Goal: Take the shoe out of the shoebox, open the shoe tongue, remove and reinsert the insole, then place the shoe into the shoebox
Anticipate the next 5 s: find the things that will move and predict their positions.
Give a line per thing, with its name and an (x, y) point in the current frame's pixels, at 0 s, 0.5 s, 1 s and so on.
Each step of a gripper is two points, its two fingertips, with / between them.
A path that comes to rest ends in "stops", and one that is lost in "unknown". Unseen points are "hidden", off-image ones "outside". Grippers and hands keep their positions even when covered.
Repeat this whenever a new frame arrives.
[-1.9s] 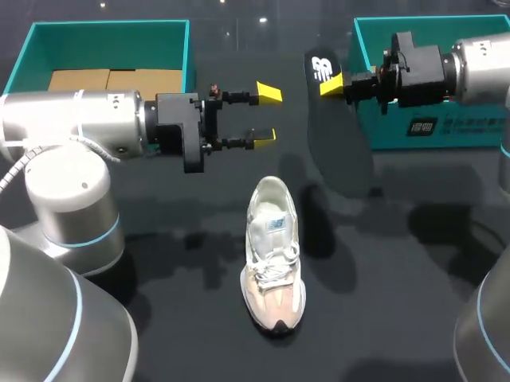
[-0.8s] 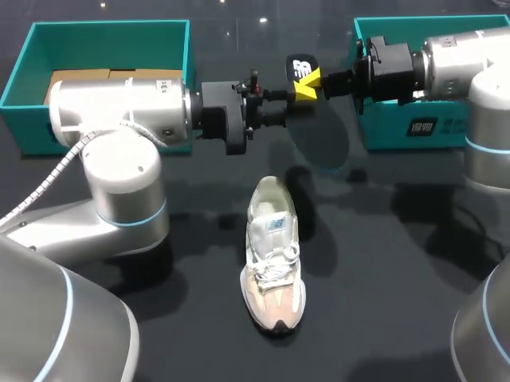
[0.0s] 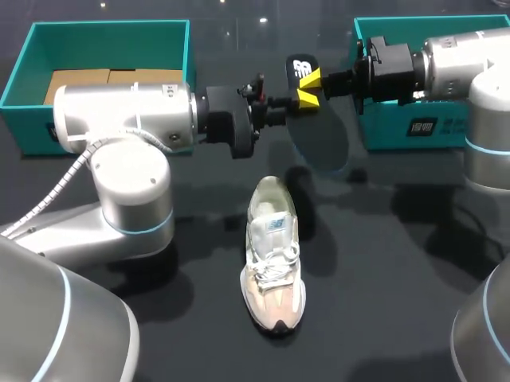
black and blue insole: (316, 115) (319, 115) (290, 123) (261, 131) (253, 123) (249, 116) (261, 116) (252, 104) (245, 99) (251, 116) (257, 133)
robot's left gripper: (317, 104)/(315, 112) (318, 108)/(317, 110) (293, 121)/(293, 123) (266, 129)/(266, 132) (258, 119)/(259, 122) (249, 120)/(249, 123) (263, 131)/(263, 133) (258, 113)/(258, 115) (251, 108)/(251, 109) (257, 119)/(257, 118) (260, 133)/(260, 131)
robot's right gripper: (299, 86)/(300, 88) (301, 83)/(303, 92) (323, 82)/(328, 117) stops

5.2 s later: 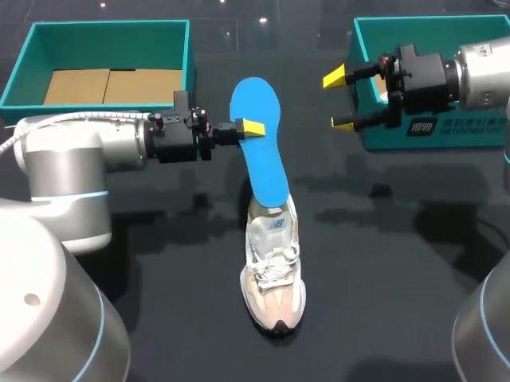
robot's right gripper: (323, 85)/(331, 120) (315, 76)/(336, 107) (293, 60)/(330, 87) (258, 59)/(309, 77) (226, 63)/(283, 70) (213, 69)/(271, 69) (239, 65)/(295, 73) (275, 70)/(326, 89) (291, 79)/(330, 108) (298, 88)/(323, 125) (302, 94)/(314, 134)

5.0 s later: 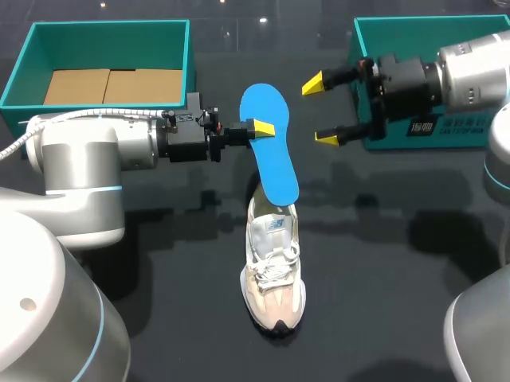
black and blue insole: (269, 142) (259, 121) (250, 100) (245, 97) (242, 98) (239, 100) (242, 109) (247, 114) (253, 113) (262, 112) (273, 110)
robot's left gripper: (273, 133)/(274, 131) (265, 116)/(265, 115) (253, 103)/(253, 104) (251, 99)/(252, 101) (248, 101)/(248, 103) (243, 103)/(243, 106) (247, 107)/(247, 109) (248, 110)/(248, 113) (254, 110)/(254, 112) (264, 108)/(264, 110) (278, 107)/(277, 108)
robot's right gripper: (302, 94)/(314, 134) (304, 98)/(312, 138) (304, 101)/(309, 140) (305, 100)/(310, 140) (304, 100)/(309, 140) (304, 100)/(309, 140) (304, 100)/(310, 140) (305, 101)/(307, 138) (298, 110)/(298, 146) (283, 115)/(283, 148) (270, 111)/(272, 143)

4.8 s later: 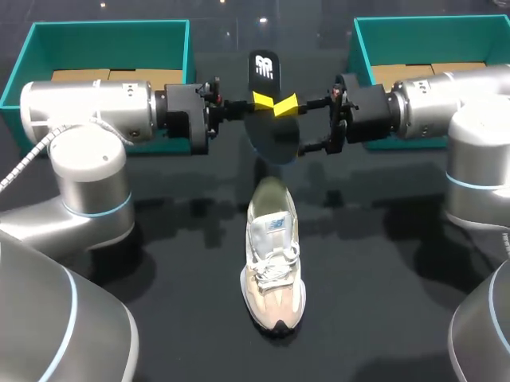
black and blue insole: (270, 110) (277, 111) (278, 113) (277, 114) (286, 119) (294, 121) (300, 121) (304, 120) (304, 121) (300, 123) (290, 125)
robot's left gripper: (273, 106)/(272, 108) (280, 107)/(280, 109) (281, 109)/(281, 111) (280, 110)/(280, 112) (257, 97)/(254, 125) (246, 88)/(234, 131) (230, 110)/(214, 156) (228, 118)/(213, 166) (223, 150)/(210, 195) (223, 166)/(214, 206) (233, 178)/(224, 216)
robot's right gripper: (273, 113)/(275, 145) (269, 118)/(270, 137) (270, 120)/(270, 133) (269, 127)/(269, 129) (278, 132)/(278, 133) (284, 133)/(284, 134) (296, 135)/(295, 137) (297, 134)/(297, 135) (295, 138)/(295, 139) (288, 147)/(288, 147) (282, 148)/(282, 148)

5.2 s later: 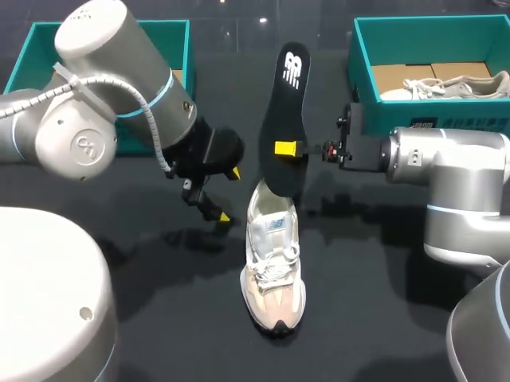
black and blue insole: (285, 123) (278, 126) (276, 130) (276, 134) (276, 139) (275, 146) (276, 155) (277, 160) (278, 170) (276, 177) (273, 181)
robot's left gripper: (234, 181)/(226, 219) (234, 191)/(224, 228) (237, 199)/(229, 234) stops
robot's right gripper: (275, 148)/(276, 148) (269, 151)/(269, 151) (268, 156)/(267, 156) (265, 160)/(265, 159) (265, 165)/(265, 164) (263, 171)/(263, 170) (265, 181)/(265, 180) (266, 182)/(266, 181) (268, 198)/(268, 197) (266, 207)/(266, 206) (264, 213)/(264, 212)

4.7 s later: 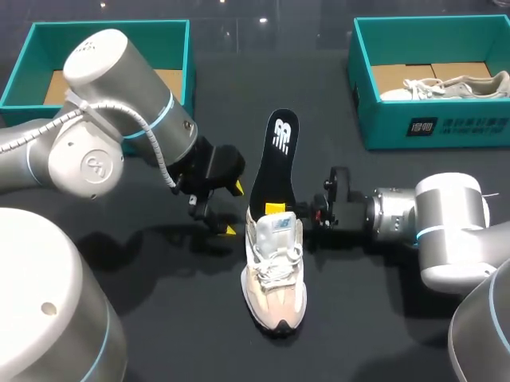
black and blue insole: (274, 180) (271, 182) (270, 182) (270, 182) (272, 189) (272, 196) (271, 199) (271, 203) (272, 211) (271, 224) (271, 223)
robot's right gripper: (265, 210)/(265, 209) (262, 213)/(262, 211) (260, 211)/(260, 207) (259, 205)/(259, 197) (259, 195)/(259, 194) (262, 214)/(262, 214) (257, 217)/(258, 212) (256, 203)/(257, 197) (262, 206)/(262, 206) (258, 219)/(258, 218) (257, 202)/(259, 196)

